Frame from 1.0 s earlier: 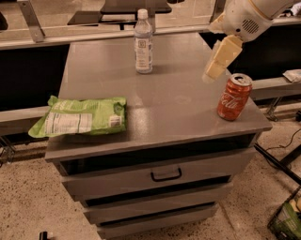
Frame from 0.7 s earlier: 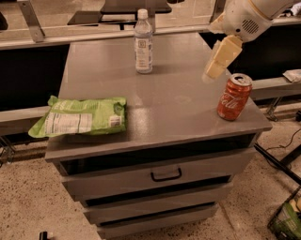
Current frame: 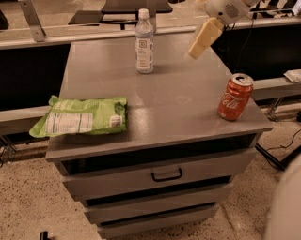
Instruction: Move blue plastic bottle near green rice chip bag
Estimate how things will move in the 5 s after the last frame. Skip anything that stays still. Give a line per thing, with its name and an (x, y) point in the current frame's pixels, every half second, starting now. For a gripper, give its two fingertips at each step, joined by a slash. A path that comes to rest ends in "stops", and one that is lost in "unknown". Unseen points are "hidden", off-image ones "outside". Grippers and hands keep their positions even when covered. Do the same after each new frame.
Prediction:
clear plastic water bottle: (144, 43) (144, 43) (144, 43) (144, 43) (144, 43) (141, 43) (139, 40) (128, 42) (118, 51) (113, 63) (110, 68)
robot gripper with yellow fingers: (188, 58)/(190, 48) (164, 47)/(167, 37) (151, 43)/(154, 33) (143, 44)/(147, 32) (138, 45)/(142, 31) (135, 42)/(138, 30) (132, 38)/(135, 26) (123, 41)/(126, 27) (113, 49)/(116, 33) (107, 61)/(110, 45) (104, 66)/(106, 50)

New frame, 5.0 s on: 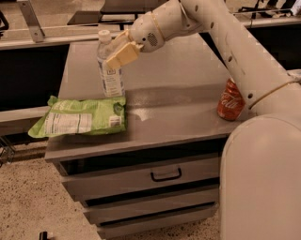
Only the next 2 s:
robot gripper with yellow fingers: (104, 66)/(106, 50) (104, 69)/(107, 49) (105, 73)/(107, 48) (118, 72)/(120, 53) (131, 63)/(133, 51)

